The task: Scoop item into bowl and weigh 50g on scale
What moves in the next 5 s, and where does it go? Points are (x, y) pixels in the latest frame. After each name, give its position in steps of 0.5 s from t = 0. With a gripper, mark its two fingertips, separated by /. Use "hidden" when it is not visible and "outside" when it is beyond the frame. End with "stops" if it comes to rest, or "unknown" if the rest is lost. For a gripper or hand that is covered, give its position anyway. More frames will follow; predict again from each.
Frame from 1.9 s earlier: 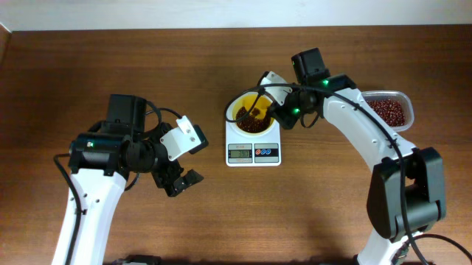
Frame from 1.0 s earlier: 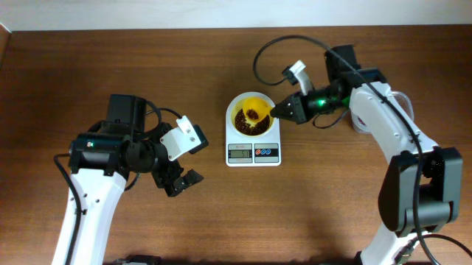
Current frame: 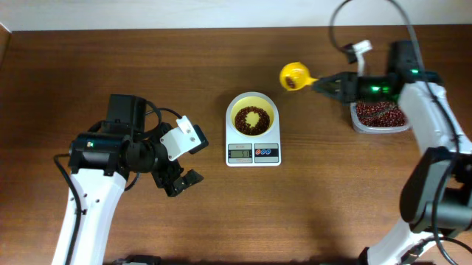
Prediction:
yellow measuring scoop: (307, 79) (403, 102) (395, 95) (364, 93) (268, 110) (265, 108) (265, 111) (265, 114) (264, 112) (264, 110) (263, 105)
robot's right gripper: (315, 86)/(315, 86) (405, 108)/(405, 108) (395, 105)/(396, 105) (359, 88)/(359, 88) (267, 117)/(267, 116) (268, 112)/(268, 112) (269, 118)/(269, 118) (263, 122)/(263, 122) (262, 122)/(262, 122) (267, 114)/(267, 114) (268, 111)/(268, 111)

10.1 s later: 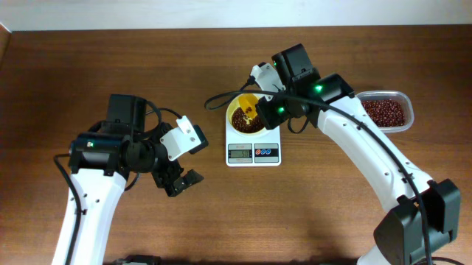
yellow measuring scoop: (259, 107) (258, 108) (261, 105) (284, 95) (306, 84) (409, 100) hidden hidden (384, 115) (377, 132) (368, 154)
robot's right gripper: (259, 112)/(259, 112) (260, 109)/(260, 109) (262, 110)/(262, 110) (256, 109)/(256, 109) (310, 89)/(310, 89) (407, 106)/(407, 106) (399, 105)/(399, 105) (396, 100)/(396, 100) (396, 110)/(396, 110) (381, 124)/(381, 124) (374, 184)/(374, 184)

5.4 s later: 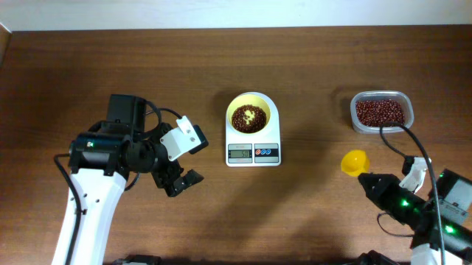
yellow measuring scoop: (361, 172) (364, 188) (363, 184) (361, 181) (361, 181) (362, 179) (359, 184) stops
robot's right gripper: (362, 175)/(362, 175) (361, 188)/(362, 191) (364, 181)/(366, 186) (351, 177)/(359, 200) (351, 181)/(363, 210) (362, 174)/(383, 199) (356, 179)/(379, 201) (347, 172)/(375, 176) (346, 159)/(367, 164) (339, 162)/(366, 169) (332, 164)/(365, 159)

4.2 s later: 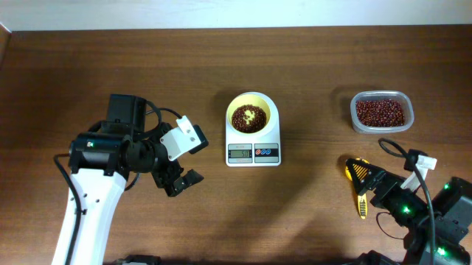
robot's right gripper: (349, 160)/(369, 168) (336, 159)/(367, 160) (334, 166)/(368, 160) (337, 161)/(374, 155) (330, 160)/(368, 152) (335, 161)/(373, 158) stops

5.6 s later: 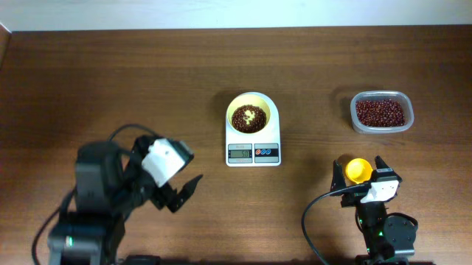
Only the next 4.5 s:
robot's left gripper: (172, 140)/(201, 175) (166, 160)/(202, 184) (149, 158)/(187, 168) (142, 159)/(180, 164) (142, 159)/(180, 164) (142, 159)/(180, 164) (134, 160)/(173, 162) stops

